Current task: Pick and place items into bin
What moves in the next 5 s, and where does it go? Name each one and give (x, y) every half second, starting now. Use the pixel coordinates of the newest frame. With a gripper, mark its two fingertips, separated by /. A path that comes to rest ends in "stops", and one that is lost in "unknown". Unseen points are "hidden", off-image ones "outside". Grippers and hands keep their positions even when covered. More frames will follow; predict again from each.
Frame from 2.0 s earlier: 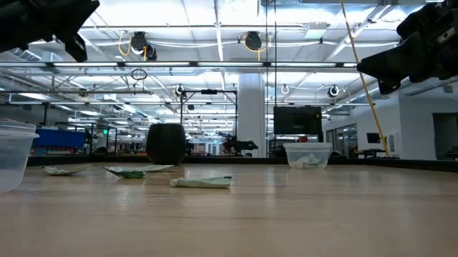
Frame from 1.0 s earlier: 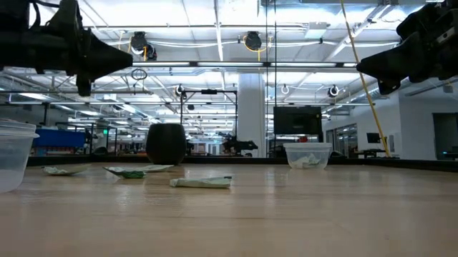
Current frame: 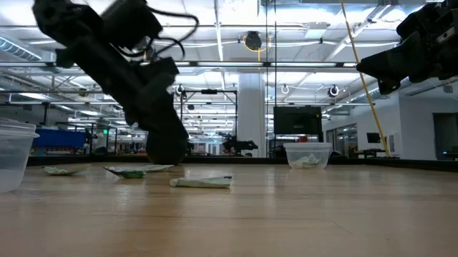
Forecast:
white sachet: (155, 168) (155, 168) (155, 168) (156, 169) (160, 167) (165, 163) (142, 122) (86, 121) (29, 121) (7, 137) (8, 148)
robot's left gripper: (181, 142)/(189, 140) (172, 157)/(179, 159) (163, 164)/(170, 167) (171, 172)/(175, 173) (177, 170)/(177, 171) (178, 165)/(178, 165) (157, 124)/(157, 124) (45, 99)/(44, 98) outside outside (112, 52)/(109, 44)

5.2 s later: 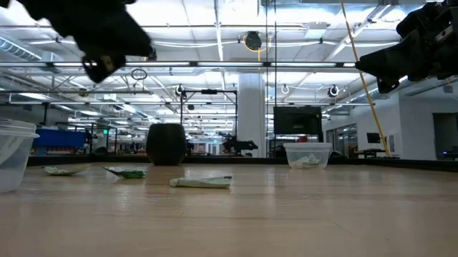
white sachet: (8, 148) (8, 148) (8, 148) (8, 148) (8, 148) (8, 148) (8, 148) (8, 148) (7, 162) (5, 178) (5, 178)
long white sachet: (201, 182) (201, 182) (201, 181) (199, 182) (197, 182) (195, 180) (197, 180) (192, 163) (114, 123) (18, 79) hidden
robot's left gripper: (153, 50)/(152, 44) (224, 115)/(224, 92) (237, 167)/(239, 157) (223, 177)/(224, 177) (218, 180)/(220, 181) (219, 180)/(220, 181) (224, 176)/(225, 176) (226, 163)/(226, 163) (135, 102)/(135, 102) (48, 85)/(44, 81) outside

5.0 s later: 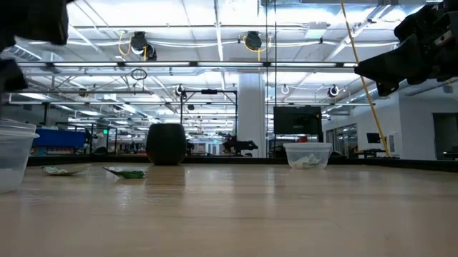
white sachet: (5, 178) (5, 178) (13, 178) (17, 178) stops
green sachet: (127, 173) (127, 173) (127, 173) (127, 173) (127, 173) (128, 173) (130, 172) (136, 170) (136, 134) (65, 70) (9, 71)
clear plastic bin: (13, 156) (13, 156) (19, 156) stops
robot's left gripper: outside outside (22, 138)/(5, 129) (67, 72)/(53, 54) (141, 101)/(141, 93) (145, 165)/(144, 166) (144, 177)/(145, 179) (152, 175)/(152, 175) (164, 150)/(164, 150) (95, 22)/(94, 21) (1, 59)/(1, 59)

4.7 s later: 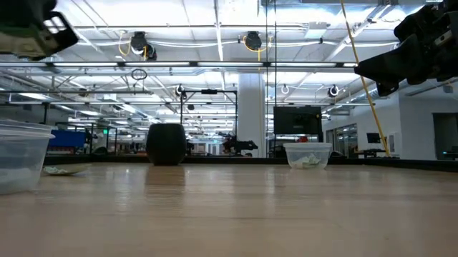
green sachet: (19, 43) (1, 90) (2, 126) (3, 161) (3, 176) stops
pale yellow sachet: (66, 171) (66, 171) (66, 171) (66, 171) (66, 171) (66, 171) (66, 171) (67, 168) (74, 153) (82, 139) (74, 110)
robot's left gripper: (36, 25)/(33, 23) outside outside (25, 98)/(23, 97) (115, 116)/(115, 112) (90, 141)/(98, 144) (83, 152)/(93, 153) (77, 173)/(86, 177) (82, 174)/(86, 177) (95, 173)/(95, 174) (100, 101)/(100, 101)

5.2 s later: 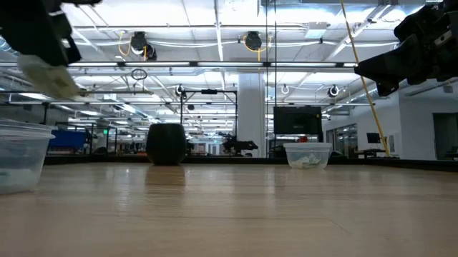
pale yellow sachet: (48, 76) (6, 63) hidden hidden hidden (7, 173) stops
robot's left gripper: (66, 66)/(64, 64) outside (5, 53)/outside (61, 36)/(46, 24) (136, 27)/(130, 21) (108, 33)/(108, 33) (75, 26)/(71, 24) (58, 36)/(54, 34) (64, 43)/(62, 42) (68, 44)/(59, 39) (68, 44)/(59, 39)

